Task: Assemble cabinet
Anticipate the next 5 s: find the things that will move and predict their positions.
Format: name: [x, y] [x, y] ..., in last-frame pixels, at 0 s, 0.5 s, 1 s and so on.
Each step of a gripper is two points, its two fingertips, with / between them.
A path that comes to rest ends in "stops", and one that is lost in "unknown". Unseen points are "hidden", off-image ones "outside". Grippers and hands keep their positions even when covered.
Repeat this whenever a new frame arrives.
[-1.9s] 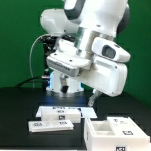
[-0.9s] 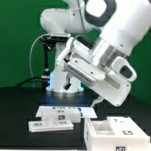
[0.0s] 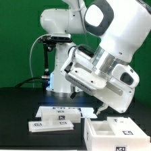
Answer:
gripper: [93, 112]/[73, 99] [93, 112]/[73, 99] [85, 98]/[66, 84] [79, 95]/[66, 81] [68, 92]/[66, 80] [54, 87]/[63, 80] [39, 89]/[56, 86] [32, 90]/[54, 93] [35, 92]/[57, 95] [39, 107]/[60, 107] [39, 110]/[61, 109]

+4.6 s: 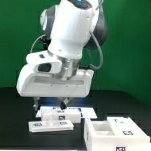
white cabinet door with handle: [51, 126] [51, 126] [51, 126] [51, 126] [51, 126] [56, 108] [61, 105] [67, 103] [70, 102] [73, 99] [76, 99]
gripper: [39, 109]/[60, 108] [37, 111]/[60, 110] [38, 118]/[60, 116] [41, 120]/[59, 119] [49, 121]/[51, 121] [54, 103]/[56, 103] [56, 101]/[58, 101] [66, 98]/[68, 98] [70, 97]/[72, 98] [73, 91]/[74, 92] [78, 93]/[78, 94]

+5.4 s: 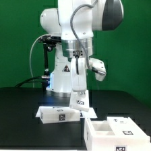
white cabinet door with handle: [80, 100] [86, 101] [93, 102] [96, 103] [98, 103] [99, 105] [95, 105] [93, 106] [91, 110] [92, 110] [93, 111]
gripper: [82, 94]/[82, 95] [94, 94]/[94, 94] [96, 95]/[96, 96] [97, 97]/[98, 98] [98, 96]/[99, 98] [100, 98]/[100, 99] [94, 99]/[95, 99] [92, 101]/[93, 102] [92, 104]/[92, 105] [93, 104]/[93, 104] [94, 105]/[94, 105]

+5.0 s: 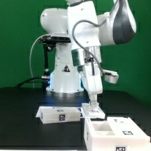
white cabinet door with handle: [93, 111] [99, 111] [105, 111] [108, 110] [99, 111] [94, 111] [93, 111] [91, 111] [90, 112] [91, 113] [92, 113]
gripper: [94, 105]/[94, 105] [94, 106]/[95, 106] [105, 106]/[105, 106] [111, 105]/[112, 106] [102, 105]/[103, 106] [91, 106]/[92, 106] [92, 106]/[93, 106] [90, 106]/[90, 106] [90, 106]/[90, 106] [89, 108]/[90, 108] [91, 108]/[91, 108]

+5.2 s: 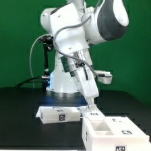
white cabinet door with handle: [92, 113] [91, 113] [93, 112] [94, 113] [95, 115] [96, 116] [98, 118] [100, 121] [102, 124] [103, 126] [102, 127]
gripper: [91, 108]/[92, 108] [90, 108]/[91, 108] [92, 107]/[93, 107] [92, 107]/[93, 108] [94, 109]/[94, 110] [97, 111]/[97, 111] [98, 112]/[99, 113] [100, 116]/[101, 116] [102, 119]/[103, 120] [103, 121]/[104, 122] [101, 119]/[104, 121]

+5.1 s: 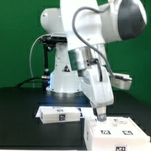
gripper: [99, 117]/[102, 120] [88, 94]/[91, 98] [96, 100]/[91, 107] [98, 100]/[89, 108] [102, 102]/[86, 111] [101, 100]/[90, 109] [102, 99]/[93, 109] [101, 99]/[107, 107] [96, 101]/[110, 106] [93, 102]/[116, 104] [90, 108]/[114, 107]

